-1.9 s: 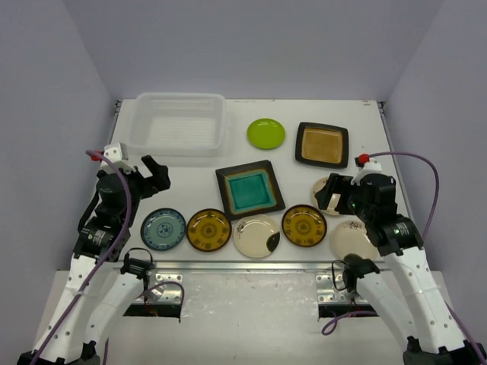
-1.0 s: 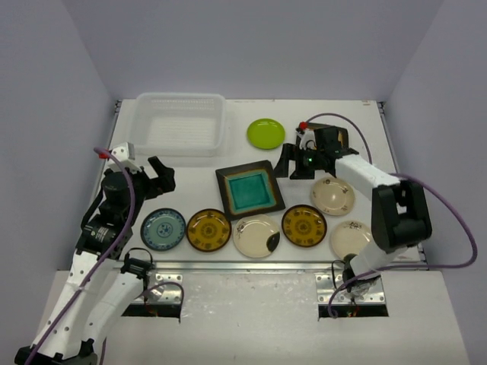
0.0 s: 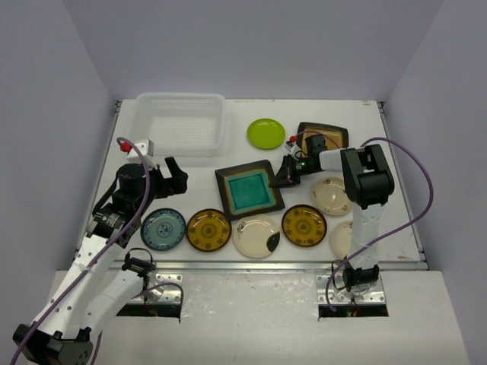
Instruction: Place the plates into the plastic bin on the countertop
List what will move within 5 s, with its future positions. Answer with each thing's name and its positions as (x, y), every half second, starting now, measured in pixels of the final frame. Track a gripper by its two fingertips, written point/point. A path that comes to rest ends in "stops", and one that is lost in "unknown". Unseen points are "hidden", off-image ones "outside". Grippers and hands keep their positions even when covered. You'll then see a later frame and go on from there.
teal square plate: (250, 190) (251, 176) (247, 172) (231, 158) (189, 131) (173, 119) (164, 110) (174, 118) (179, 125) stops
left gripper: (186, 191)/(187, 176) (197, 195)/(206, 180) (213, 188)/(222, 181) (203, 170)/(211, 165) (172, 144)/(177, 140) (162, 131)/(164, 125) (157, 122)/(157, 114) (168, 129)/(167, 121) (170, 137)/(168, 117) (162, 127)/(167, 98) (161, 146)/(175, 121)
right gripper: (269, 185)/(274, 186) (272, 171)/(276, 173) (274, 168)/(278, 171) (287, 157)/(289, 164) (296, 150)/(296, 159) (296, 155)/(300, 164) (296, 160)/(304, 170) (295, 161)/(304, 170) (295, 162)/(304, 172) (311, 153)/(324, 170) (327, 149)/(336, 173)

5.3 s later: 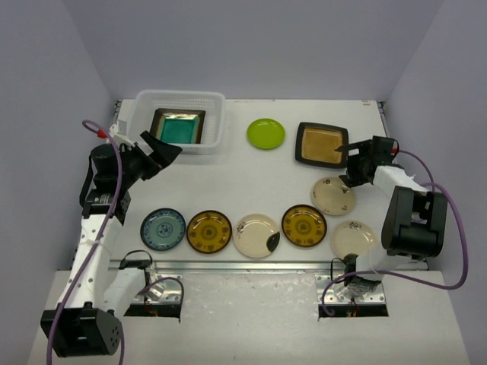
brown square plate with black rim: (322, 144) (322, 144) (322, 144) (321, 142) (319, 137) (318, 137) (320, 135) (318, 125) (298, 128) (264, 158) (253, 173)
left gripper: (164, 167)/(182, 149) (166, 179)/(181, 161) (166, 181)/(181, 163) (166, 181)/(181, 163) (166, 181)/(181, 164) (167, 181)/(182, 164) (168, 182)/(183, 165) (173, 181)/(188, 166) (190, 173)/(206, 162) (215, 165)/(229, 160) (226, 175)/(233, 172)
right gripper: (335, 150)/(339, 176) (334, 152)/(335, 176) (334, 153)/(336, 172) (336, 149)/(337, 164) (333, 142)/(335, 157) (323, 149)/(324, 157) (325, 148)/(327, 153) (328, 135)/(329, 140) (315, 138)/(317, 142) (289, 160)/(293, 163) (280, 171)/(284, 173)

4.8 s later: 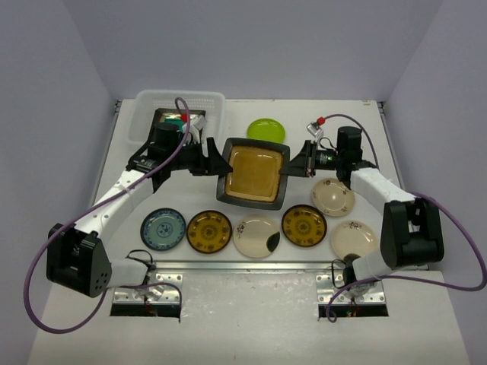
brown square plate with black rim: (253, 173) (253, 170) (249, 158) (178, 115) (163, 111) (180, 118) (179, 124) stops
left gripper: (225, 173)/(233, 170) (227, 178)/(233, 176) (223, 169)/(230, 166) (167, 138)/(172, 132) (159, 123)/(158, 116) (178, 127)/(178, 120) (179, 134)/(179, 126) (176, 139)/(177, 115) (165, 122)/(173, 92) (165, 133)/(178, 105) (177, 179)/(195, 163)
right gripper: (279, 171)/(284, 173) (281, 169)/(286, 172) (285, 165)/(291, 172) (301, 157)/(306, 169) (301, 166)/(304, 177) (301, 168)/(304, 180) (301, 169)/(304, 180) (301, 170)/(304, 181) (301, 160)/(307, 175) (294, 152)/(302, 167) (278, 143)/(286, 154)

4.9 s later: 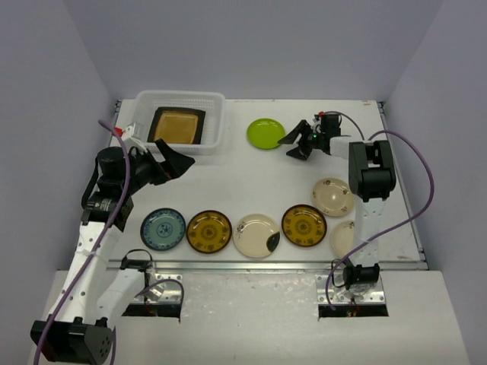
lime green round plate: (266, 134) (268, 141) (262, 163) (246, 192) (241, 175) (178, 115) (172, 118) (177, 127) stops
left gripper: (177, 177)/(195, 160) (181, 187)/(198, 174) (195, 191)/(210, 182) (216, 187)/(226, 183) (218, 177)/(223, 174) (164, 125)/(168, 121) (159, 124)/(165, 116) (151, 123)/(167, 104) (245, 166)/(263, 159) (303, 188)/(320, 188) (309, 188)/(313, 188)
right gripper: (278, 142)/(286, 154) (281, 148)/(286, 155) (277, 165)/(281, 168) (265, 187)/(269, 190) (258, 184)/(271, 188) (284, 183)/(307, 193) (300, 186)/(324, 198) (304, 186)/(326, 198) (317, 185)/(338, 202) (324, 186)/(344, 206) (322, 190)/(342, 209)

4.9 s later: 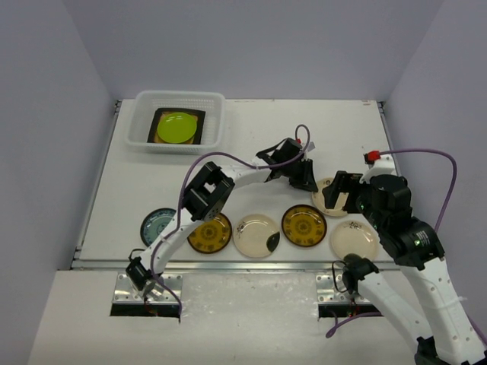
cream plate with small motifs: (333, 197) (311, 179) (222, 136) (175, 123) (176, 128) stops
cream plate with dark patch: (256, 236) (256, 236) (256, 236) (256, 236) (256, 236) (256, 236) (254, 234) (254, 216) (250, 190) (227, 148) (193, 131)
left gripper: (314, 191)/(317, 191) (292, 174)/(295, 174) (202, 138)/(205, 135) (154, 129)/(165, 115) (156, 133)/(174, 113) (164, 147)/(183, 130) (171, 166)/(190, 153) (186, 175)/(204, 165) (214, 179)/(224, 175) (206, 152)/(211, 149) (175, 137)/(182, 127)
right gripper: (323, 190)/(342, 209) (321, 190)/(342, 209) (315, 192)/(336, 208) (305, 196)/(326, 207) (276, 201)/(295, 200) (258, 210)/(270, 203) (261, 218)/(265, 214) (267, 202)/(270, 200) (266, 176)/(270, 176) (270, 167)/(285, 171) (281, 177)/(301, 182)

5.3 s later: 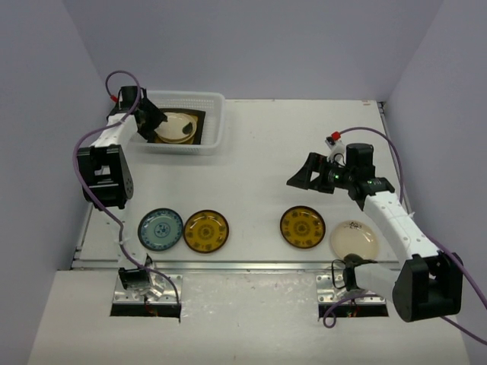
yellow patterned plate: (303, 227) (303, 227) (303, 227) (303, 227) (298, 220) (233, 136) (177, 115) stops
left gripper: (159, 131)/(167, 118) (193, 122)/(209, 111) (256, 169)/(273, 166) (282, 216)/(290, 217) (280, 210)/(283, 210) (212, 139)/(216, 135) (160, 119)/(163, 115) (162, 135)/(177, 110) (244, 153)/(264, 145) (295, 215)/(314, 215) (325, 231)/(340, 231)
right gripper: (287, 183)/(309, 188) (300, 181)/(322, 188) (313, 181)/(335, 195) (310, 195)/(335, 209) (309, 195)/(334, 209) (309, 195)/(334, 209) (311, 195)/(335, 210) (312, 193)/(336, 208) (327, 182)/(347, 203) (346, 179)/(365, 210) (340, 183)/(359, 213)

